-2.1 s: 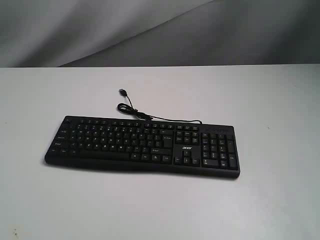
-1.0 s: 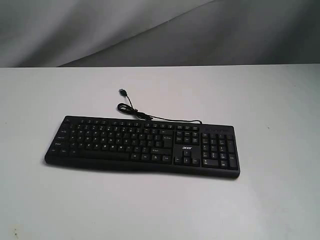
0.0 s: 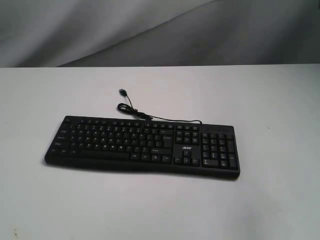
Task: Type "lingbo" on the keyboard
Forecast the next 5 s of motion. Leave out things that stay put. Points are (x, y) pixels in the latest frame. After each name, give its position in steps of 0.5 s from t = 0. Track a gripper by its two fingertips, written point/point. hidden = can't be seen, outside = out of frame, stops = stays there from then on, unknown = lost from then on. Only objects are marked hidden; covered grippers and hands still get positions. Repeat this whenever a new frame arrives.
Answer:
robot's right gripper: outside (176, 82)/(176, 82) (129, 138)/(129, 138) (130, 135)/(130, 135) (130, 138)/(130, 138) (130, 140)/(130, 140) (131, 141)/(131, 141) (124, 129)/(124, 129) (124, 132)/(124, 132) (125, 130)/(125, 130) (124, 128)/(124, 128)

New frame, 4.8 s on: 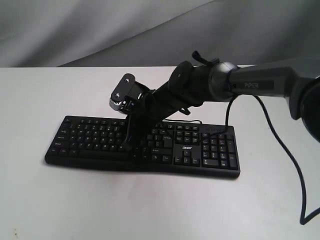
robot's right gripper: (125, 130)/(125, 130) (124, 130)/(124, 130) (125, 134)/(125, 134) (112, 138)/(112, 138) (108, 146)/(108, 146) (109, 146)/(109, 146) (102, 132)/(102, 132) (98, 138)/(98, 138) stops

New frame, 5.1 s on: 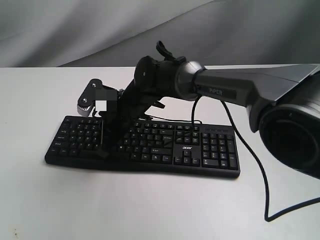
robot's right gripper: (100, 141)/(100, 141) (102, 143)/(102, 143) (101, 143)/(101, 143) (130, 132)/(130, 132) (130, 129)/(130, 129) (131, 131)/(131, 131) (132, 132)/(132, 132) (132, 133)/(132, 133) (132, 136)/(132, 136) (130, 111)/(130, 111) outside

